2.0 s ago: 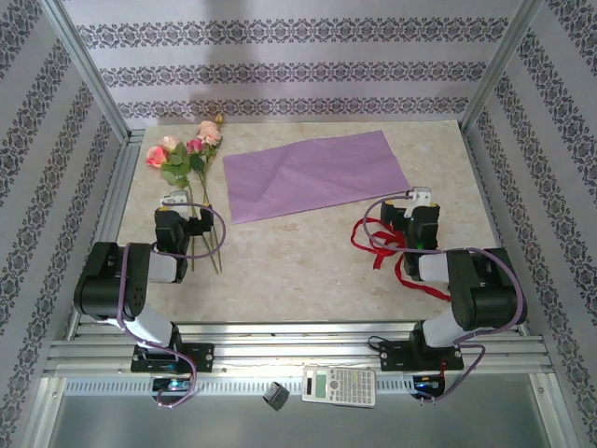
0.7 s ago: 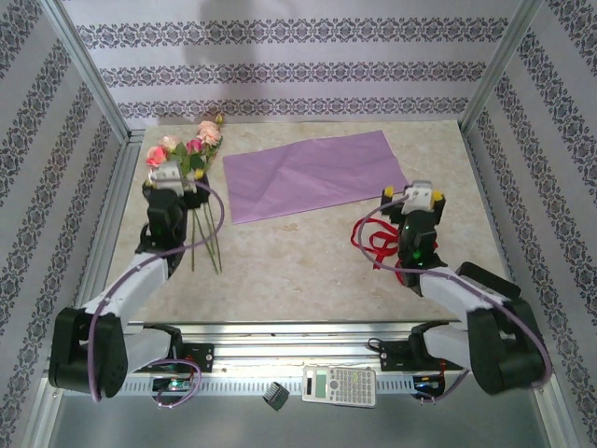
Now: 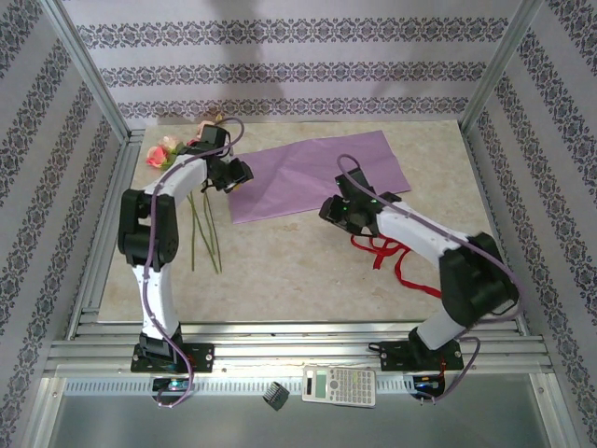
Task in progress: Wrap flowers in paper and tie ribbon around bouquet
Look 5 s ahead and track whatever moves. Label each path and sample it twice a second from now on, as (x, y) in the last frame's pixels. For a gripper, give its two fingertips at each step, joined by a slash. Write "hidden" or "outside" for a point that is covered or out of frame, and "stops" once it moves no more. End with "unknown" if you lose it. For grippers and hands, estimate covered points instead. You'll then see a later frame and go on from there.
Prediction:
purple and pink wrapping paper: (315, 176) (315, 178) (308, 187) (300, 196) (299, 199) (298, 207) (301, 208) (300, 207) (300, 206) stops
robot's left gripper: (240, 184)/(249, 179) (253, 203)/(259, 199) (277, 247)/(282, 243) (255, 196)/(262, 188) (245, 216)/(252, 210) (261, 248)/(268, 242) (255, 231)/(262, 224) (222, 228)/(226, 222) (223, 235)/(226, 229) stops
robot's right gripper: (326, 213)/(339, 220) (325, 210)/(335, 219) (334, 198)/(343, 206) (339, 192)/(348, 200) (319, 213)/(327, 218) (314, 201)/(324, 207) (313, 189)/(327, 191) (260, 283)/(276, 265) (258, 290)/(271, 269) (264, 280)/(266, 277) (264, 265)/(264, 265)

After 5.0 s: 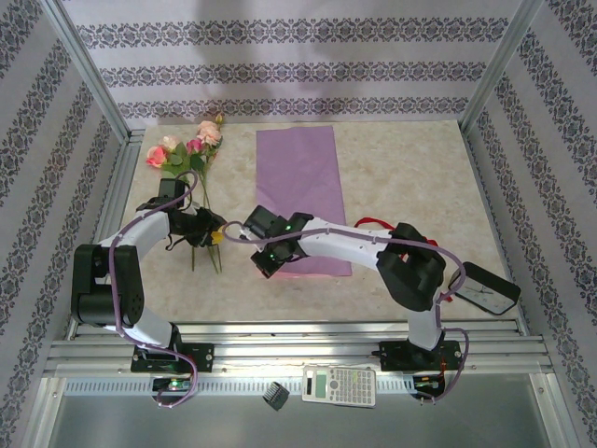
purple and pink wrapping paper: (300, 203) (300, 203) (300, 203) (313, 199) (327, 196) (328, 203) (323, 208) (317, 213) (316, 214) (318, 216) (322, 220)
robot's left gripper: (224, 235)/(227, 229) (248, 242)/(248, 242) (283, 249)/(283, 249) (276, 251)/(276, 251) (268, 248)/(268, 248) (257, 230)/(257, 230) (244, 210)/(244, 210) (241, 209)/(241, 209) (268, 226)/(268, 226) (264, 228)/(264, 228) (259, 220)/(259, 220)
robot's right gripper: (264, 265)/(264, 264) (289, 242)/(289, 242) (315, 229)/(316, 229) (386, 239)/(386, 239) (406, 260)/(406, 260) (404, 267)/(404, 267) (358, 294)/(358, 294) (339, 308)/(354, 306) (329, 226)/(339, 229) (313, 225)/(321, 227) (317, 237)/(326, 240)

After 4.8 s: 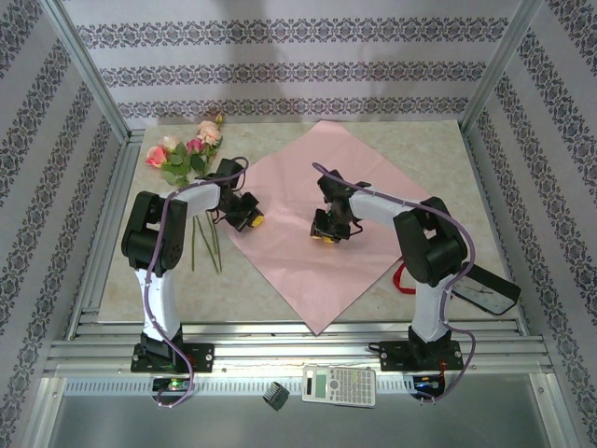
deep pink rose: (204, 189) (204, 189) (205, 189) (205, 191) (233, 180) (278, 161) (310, 153) (319, 159) (329, 164) (335, 168) (335, 168)
robot's left gripper: (260, 221)/(260, 221) (254, 215)/(260, 208) (203, 195)/(211, 189) (208, 206)/(212, 204) (210, 206)/(210, 206) (228, 176)/(228, 176) (316, 177)/(316, 177) (324, 175)/(327, 174) (271, 175)/(285, 171) (191, 197)/(203, 192) (196, 186)/(209, 184)
robot's right gripper: (317, 236)/(325, 239) (319, 235)/(328, 238) (314, 221)/(326, 224) (314, 221)/(326, 224) (313, 219)/(324, 222) (321, 213)/(332, 217) (350, 218)/(361, 224) (351, 223)/(361, 229) (345, 226)/(356, 231) (322, 217)/(333, 220) (325, 215)/(337, 219)

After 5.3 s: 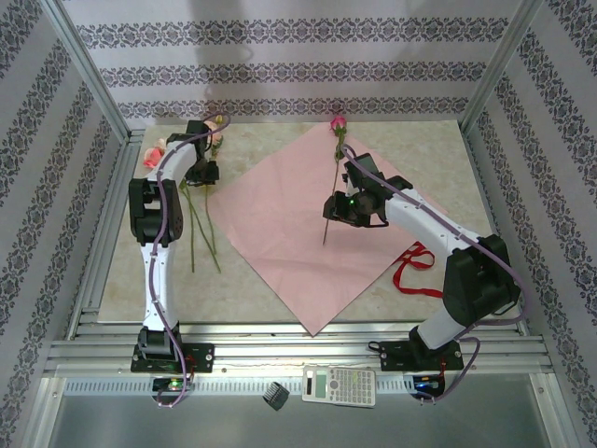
peach flower with bud: (210, 168) (228, 148) (260, 151) (297, 161) (314, 166) stops
cream rose: (184, 189) (184, 189) (184, 189) (184, 189) (184, 189) (184, 189) (184, 189) (189, 170) (195, 149) (200, 129) (250, 135)
robot's left gripper: (205, 185)/(209, 184) (213, 173)/(213, 173) (304, 149)/(304, 149) (314, 177)/(326, 174) (228, 156)/(243, 152) (186, 222)/(194, 221) (189, 226)/(194, 225) (191, 224)/(198, 224) (193, 226)/(193, 226) (209, 179)/(209, 179) (311, 169)/(311, 169)
robot's right gripper: (327, 215)/(340, 219) (335, 208)/(347, 213) (363, 202)/(375, 209) (371, 208)/(383, 216) (346, 213)/(359, 218) (330, 211)/(343, 215) (329, 211)/(343, 215) (329, 211)/(342, 215) (329, 211)/(342, 215) (338, 208)/(351, 213) (365, 206)/(377, 214)

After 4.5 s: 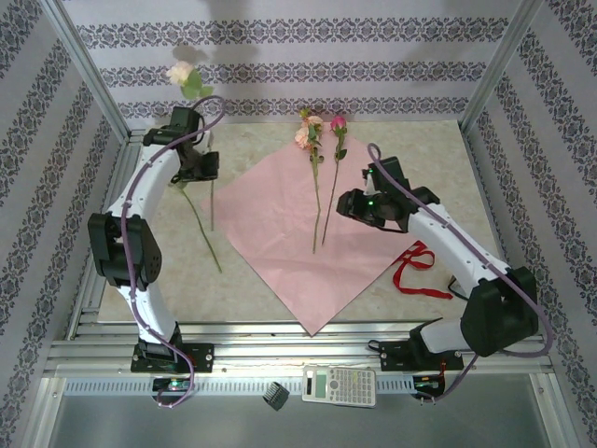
cream rose: (201, 128) (254, 135) (307, 142) (311, 161) (311, 161) (311, 161) (311, 161) (311, 161) (311, 161) (306, 164) (297, 168)
coral rose: (182, 197) (182, 197) (182, 197) (182, 197) (182, 197) (182, 197) (192, 185) (250, 162) (322, 158) (327, 164) (329, 166)
robot's left gripper: (213, 177)/(213, 177) (314, 169)/(314, 169) (331, 182)/(331, 182) (304, 182)/(318, 179) (183, 204)/(197, 197) (191, 209)/(197, 206) (192, 209)/(192, 209) (260, 165)/(260, 165) (329, 164)/(329, 164) (306, 181)/(319, 177) (271, 203)/(278, 198)
robot's right gripper: (340, 208)/(353, 213) (366, 206)/(378, 214) (369, 211)/(381, 219) (366, 213)/(378, 221) (339, 210)/(353, 215) (336, 208)/(350, 213) (335, 205)/(348, 210) (360, 199)/(372, 207) (367, 200)/(378, 209) (362, 211)/(373, 220) (339, 216)/(351, 223)

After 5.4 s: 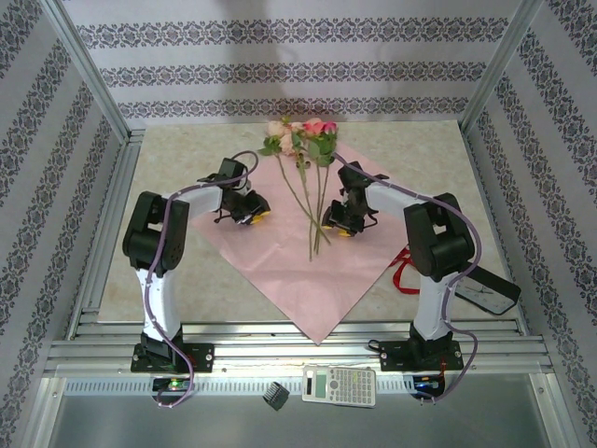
deep pink rose: (326, 174) (317, 175) (313, 175) (315, 174) (316, 172) (316, 172) (316, 172) (316, 172) (318, 174) stops
peach flower with bud: (301, 174) (293, 175) stops
cream rose: (290, 175) (281, 176) (276, 177) (278, 176) stops
coral rose: (318, 172) (310, 174) stops
robot's left gripper: (261, 217)/(267, 213) (247, 213)/(256, 206) (254, 252)/(259, 248) (237, 242)/(239, 240) (240, 240)/(241, 238) (239, 239)/(240, 237) (233, 235)/(236, 231) (234, 246)/(237, 242) (235, 244)/(238, 240) (219, 240)/(231, 228) (232, 283)/(241, 265)
robot's right gripper: (327, 227)/(339, 232) (322, 226)/(335, 231) (312, 262)/(324, 261) (252, 298)/(264, 281) (259, 304)/(267, 289) (267, 293)/(268, 291) (258, 299)/(270, 282) (259, 308)/(272, 289) (264, 301)/(269, 294) (266, 296)/(270, 292) (263, 297)/(266, 294)

